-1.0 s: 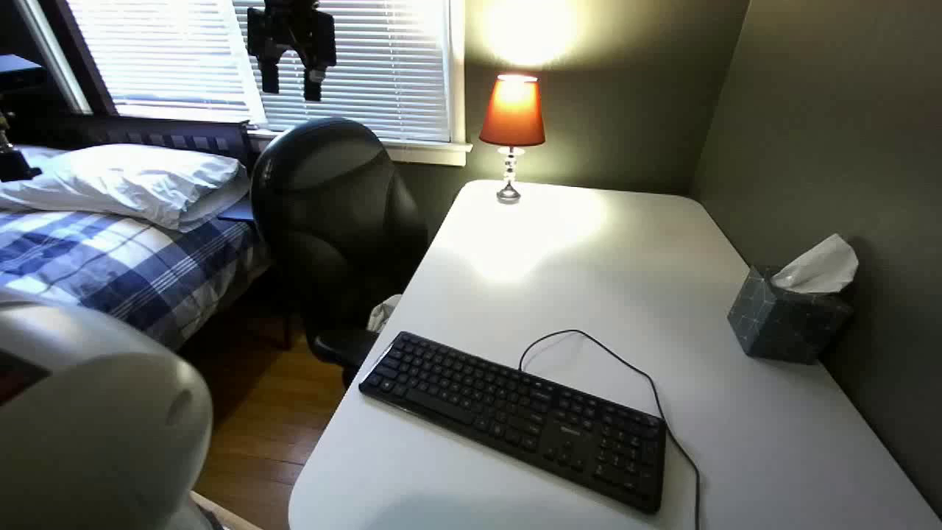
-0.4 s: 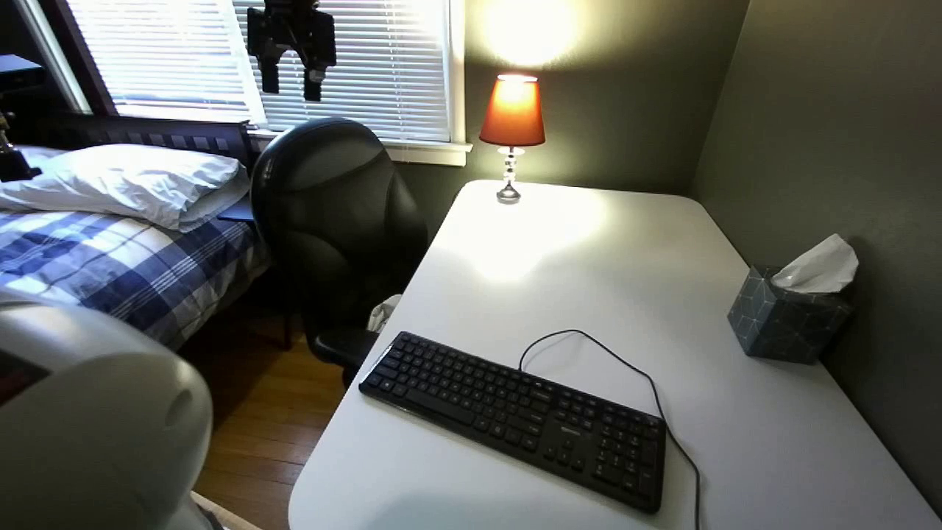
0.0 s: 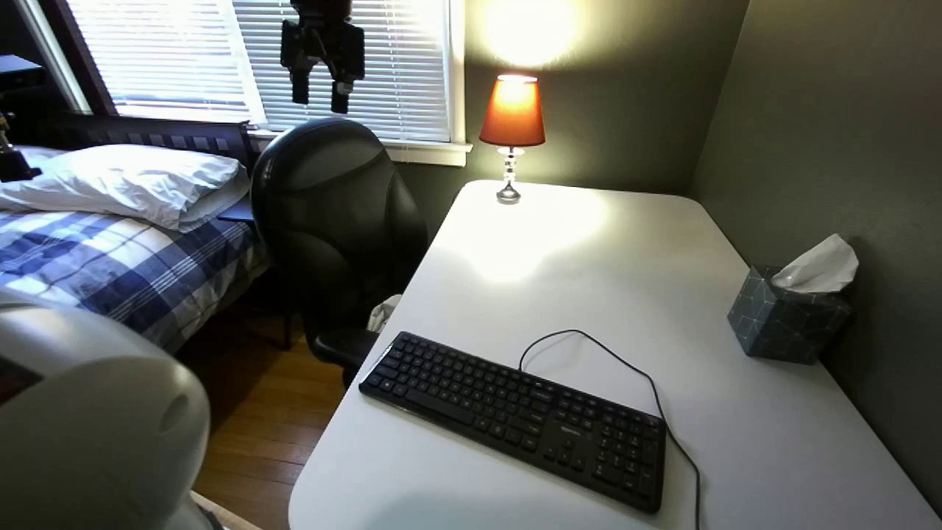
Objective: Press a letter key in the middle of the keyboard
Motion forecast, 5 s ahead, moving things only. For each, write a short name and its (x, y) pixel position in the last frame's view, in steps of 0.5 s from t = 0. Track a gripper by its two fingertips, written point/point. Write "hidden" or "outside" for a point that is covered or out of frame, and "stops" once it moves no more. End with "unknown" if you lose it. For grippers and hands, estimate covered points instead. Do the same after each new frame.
gripper: (343, 113)/(306, 105) (410, 165)/(368, 158) (460, 216)/(411, 213) (462, 216)/(413, 213) (489, 248)/(434, 241) (503, 289)/(450, 279) (505, 295)/(452, 285) (504, 318)/(452, 306) (498, 353)/(467, 345) (493, 366)/(493, 366) (502, 373)/(502, 373)

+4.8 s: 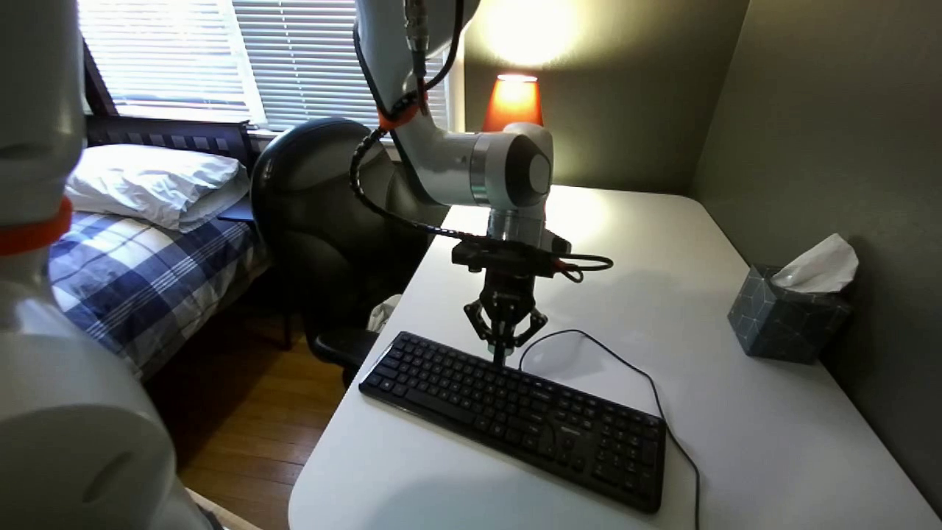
gripper: (501, 371)/(500, 371) (502, 373)/(502, 373) (502, 381)/(501, 381) (502, 389)/(502, 389) (503, 393)/(503, 393) (505, 392)/(505, 392) (506, 393)/(505, 393) (506, 393)/(505, 393) (506, 393)/(505, 393) (506, 390)/(506, 390) (515, 384)/(493, 380)

